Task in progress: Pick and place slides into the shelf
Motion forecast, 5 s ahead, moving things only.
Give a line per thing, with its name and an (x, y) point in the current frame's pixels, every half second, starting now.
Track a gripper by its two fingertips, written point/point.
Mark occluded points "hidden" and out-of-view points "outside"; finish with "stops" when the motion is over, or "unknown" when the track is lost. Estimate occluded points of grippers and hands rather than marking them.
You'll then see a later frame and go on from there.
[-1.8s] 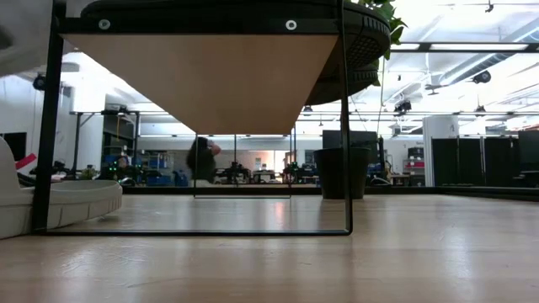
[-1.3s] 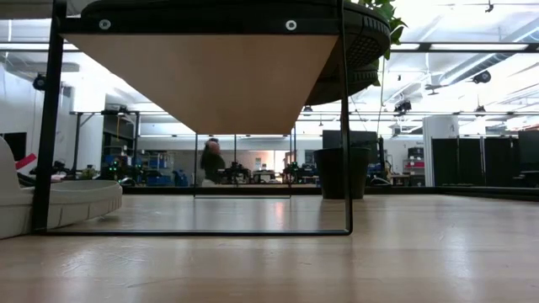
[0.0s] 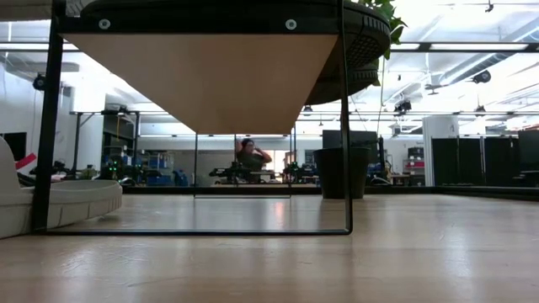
light grey slide sandal: (38, 6) (43, 4) (48, 3) (49, 2) (49, 2) (53, 1) (64, 2) hidden hidden hidden hidden

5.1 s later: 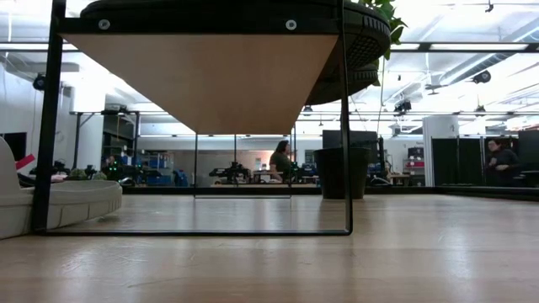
robot's right gripper: outside outside outside outside outside outside outside (339, 10)/(342, 14) (333, 24)/(335, 28) (334, 22)/(336, 25) (332, 18)/(334, 22)

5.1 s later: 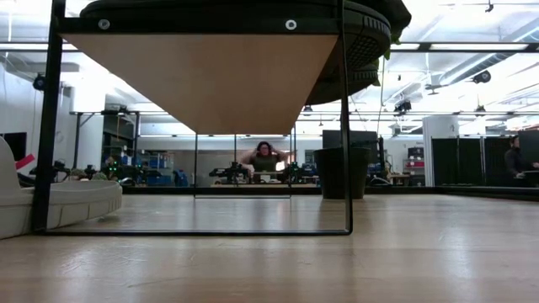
robot's left gripper: outside outside outside outside outside outside outside outside outside (231, 2)/outside outside
robot's right gripper: (330, 16)/(332, 20) (325, 11)/(327, 15) (324, 10)/(326, 14) (321, 7)/(323, 11) (320, 6)/(322, 10) outside/(322, 3) outside/(323, 1) outside stops

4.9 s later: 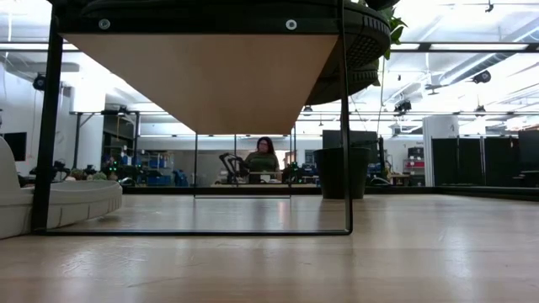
robot's left gripper: outside outside outside (195, 3)/(195, 3) (195, 25)/(195, 25) (187, 41)/(187, 41) (188, 59)/(188, 59) (199, 59)/(199, 59) (204, 75)/(204, 75) (211, 73)/(211, 73) (213, 82)/(213, 82)

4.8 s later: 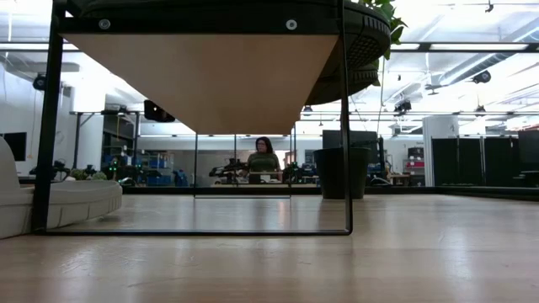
light grey slide sandal: (239, 101) (240, 101) (241, 102) (243, 102) (245, 102) (246, 102) (242, 102) (237, 101) (231, 101) (228, 101) (226, 101)
robot's left gripper: (211, 79)/(211, 79) (212, 86)/(213, 83) (209, 87)/(211, 78) (210, 72)/(212, 64) (213, 76)/(215, 59) (214, 74)/(215, 56) (215, 76)/(218, 59) (209, 78)/(214, 62) (204, 85)/(210, 70) (199, 73)/(204, 58) (185, 19)/outside

